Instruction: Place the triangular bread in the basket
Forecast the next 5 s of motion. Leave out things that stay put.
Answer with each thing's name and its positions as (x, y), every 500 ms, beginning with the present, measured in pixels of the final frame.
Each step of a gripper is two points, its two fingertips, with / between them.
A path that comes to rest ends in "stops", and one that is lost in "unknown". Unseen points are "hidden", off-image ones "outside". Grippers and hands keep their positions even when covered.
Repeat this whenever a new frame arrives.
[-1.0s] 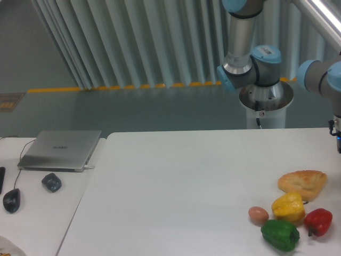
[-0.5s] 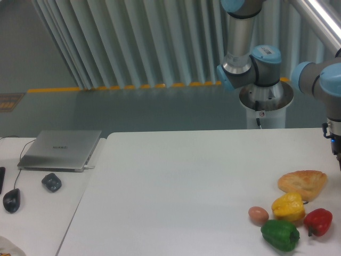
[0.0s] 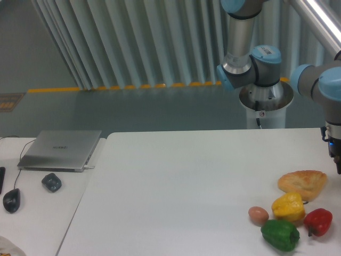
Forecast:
golden triangular bread: (303, 185) (303, 185) (303, 185) (303, 185) (303, 185) (303, 185) (303, 185) (305, 184) (311, 181) (315, 178) hidden
gripper: outside outside outside/(325, 178) (326, 186)/(305, 167) (319, 187)/(300, 166) (318, 188)/(299, 167) (316, 188)/(298, 168) (315, 184)/(307, 174) (316, 180)/(312, 175) (331, 173)/(326, 168) outside

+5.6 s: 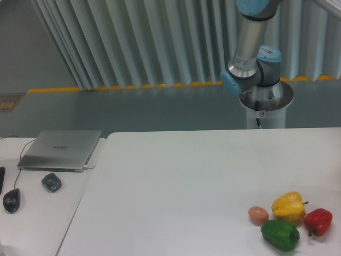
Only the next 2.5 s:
gripper: outside outside outside outside outside outside/(340, 165)

